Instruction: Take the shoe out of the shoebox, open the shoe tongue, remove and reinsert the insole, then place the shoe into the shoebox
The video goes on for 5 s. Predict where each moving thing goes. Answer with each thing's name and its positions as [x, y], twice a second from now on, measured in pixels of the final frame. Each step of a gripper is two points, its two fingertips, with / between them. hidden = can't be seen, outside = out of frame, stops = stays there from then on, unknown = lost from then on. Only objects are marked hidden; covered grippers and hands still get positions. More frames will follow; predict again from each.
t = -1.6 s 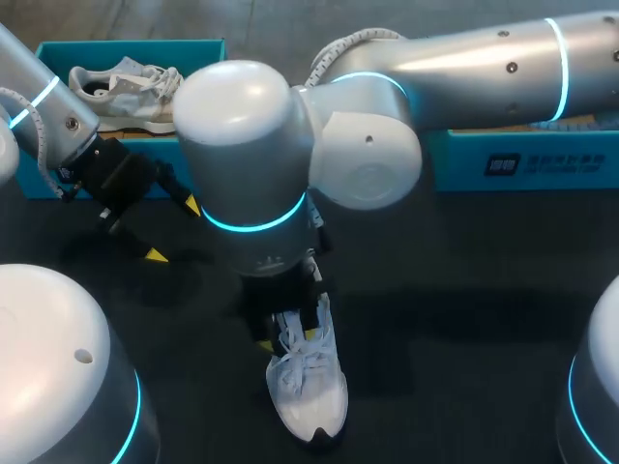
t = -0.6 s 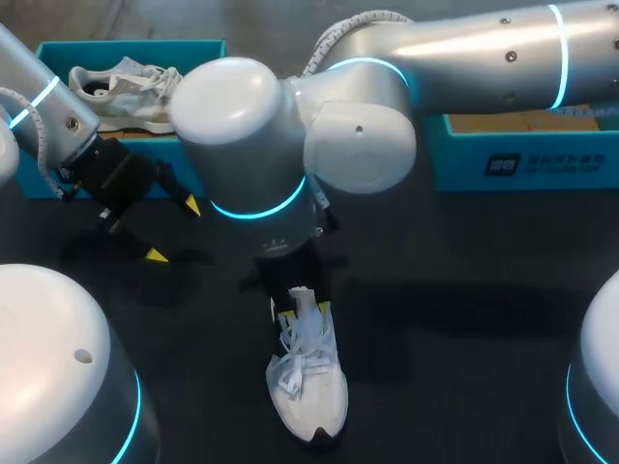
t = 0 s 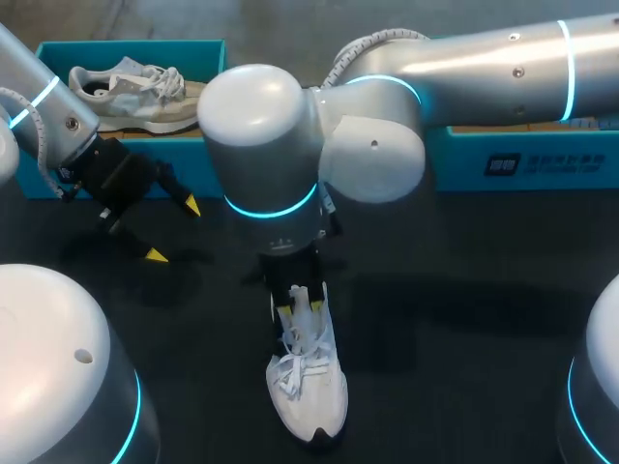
robot's right gripper: [292, 310]/[310, 307] [294, 307]/[312, 304] [294, 305]/[310, 303] [286, 301]/[306, 297] [281, 277]/[303, 264] [282, 279]/[312, 235] [290, 274]/[303, 226] [290, 274]/[303, 226] [290, 265]/[292, 218] [288, 268]/[281, 223] [294, 270]/[285, 227]

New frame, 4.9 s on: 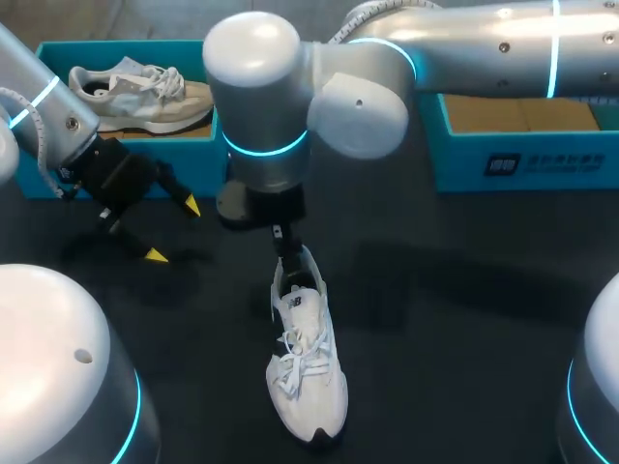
white sneaker with black toe tip: [307, 349] [307, 349] [307, 349] [309, 348] [319, 344] [323, 337] [333, 307] [364, 255] [387, 229] [421, 200] [482, 136]
robot's right gripper: [293, 270]/[284, 226] [295, 275]/[284, 233] [299, 281]/[289, 241] [302, 283]/[293, 245] [301, 276]/[297, 257] [301, 273]/[299, 265] [310, 233]/[309, 225] [339, 162]/[338, 154] [355, 157]/[353, 149] [387, 129]/[384, 121] [442, 72]/[439, 65]

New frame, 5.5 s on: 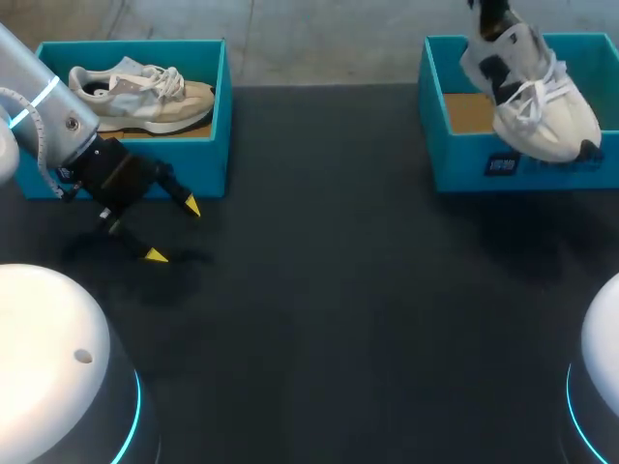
white sneaker with black toe tip: [530, 89] [549, 65] [548, 61] [546, 58] [538, 56] [533, 49] [533, 45] [531, 36] [530, 32] [535, 50] [537, 58]
robot's right gripper: [488, 29]/[484, 23] [510, 12]/[507, 6] [531, 5]/outside [545, 4]/outside [572, 15]/[576, 10] [595, 25]/[603, 21] [596, 25]/[604, 21] [601, 23]/[610, 20] [603, 27]/[613, 26] [609, 48]/[617, 47] [610, 55]/[617, 54]

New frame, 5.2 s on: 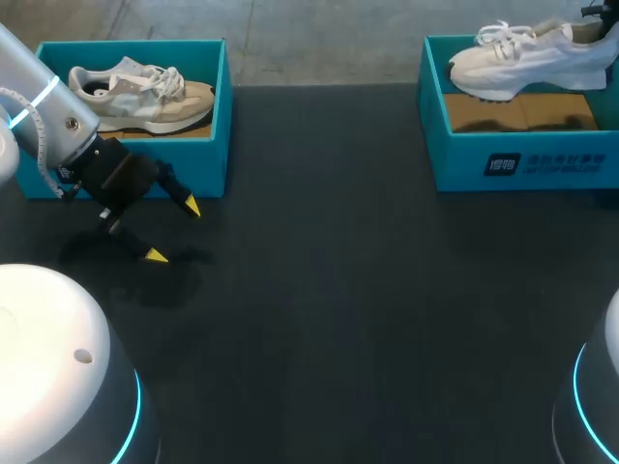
white sneaker with black toe tip: [538, 60] [538, 68] [540, 75] [541, 83] [540, 95] [540, 104] [542, 120] [541, 125] [540, 130] [540, 134] [537, 135]
robot's right gripper: [611, 56]/outside [611, 65]/outside [615, 71]/outside [613, 77]/outside [610, 86]/outside [613, 100]/outside [611, 116]/outside [611, 125]/outside [611, 132]/outside [606, 138]/[615, 137] [603, 145]/[612, 145]

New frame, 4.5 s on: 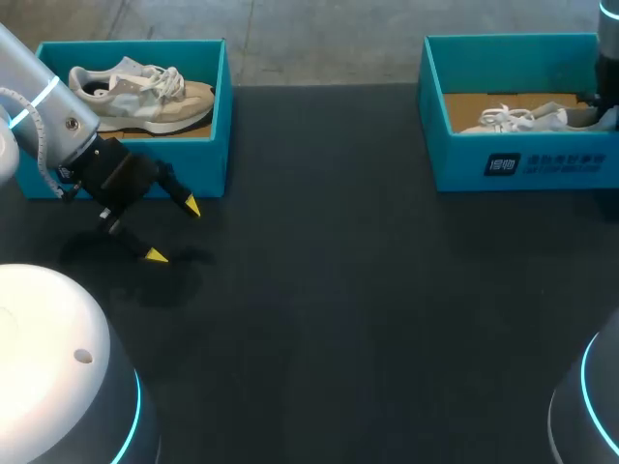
robot's left gripper: [194, 217]/[166, 258] [194, 217]/[166, 258] [194, 217]/[166, 258] [194, 217]/[166, 258] [194, 217]/[166, 258] [194, 217]/[166, 258] [194, 217]/[166, 258] [194, 217]/[166, 258] [194, 217]/[166, 258] [194, 216]/[166, 257] [183, 179]/[149, 220]
robot's right gripper: [606, 138]/[615, 137] [603, 145]/[612, 145] [600, 146]/[609, 145] [596, 145]/[615, 143] [588, 140]/outside [583, 123]/outside [580, 101]/outside [572, 101]/outside [571, 114]/outside stops

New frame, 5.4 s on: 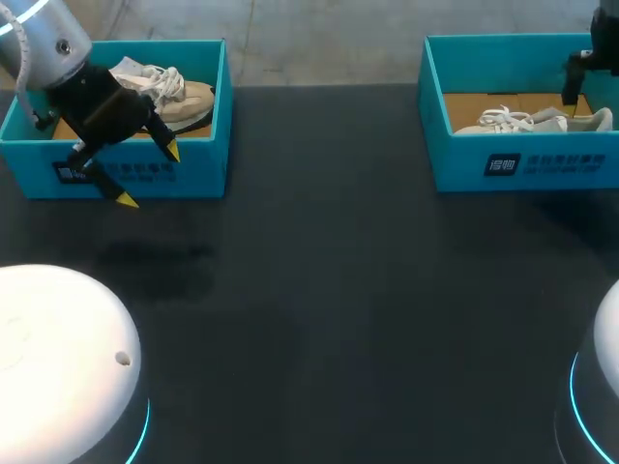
robot's left gripper: [172, 162]/[136, 203] [137, 132]/[96, 171] [116, 136]/[66, 169] [88, 119]/[35, 143] [86, 113]/[33, 137] [82, 103]/[32, 121] [84, 74]/[36, 89] [82, 61]/[35, 69] [77, 54]/[31, 61] [78, 52]/[32, 57] [82, 58]/[38, 61]

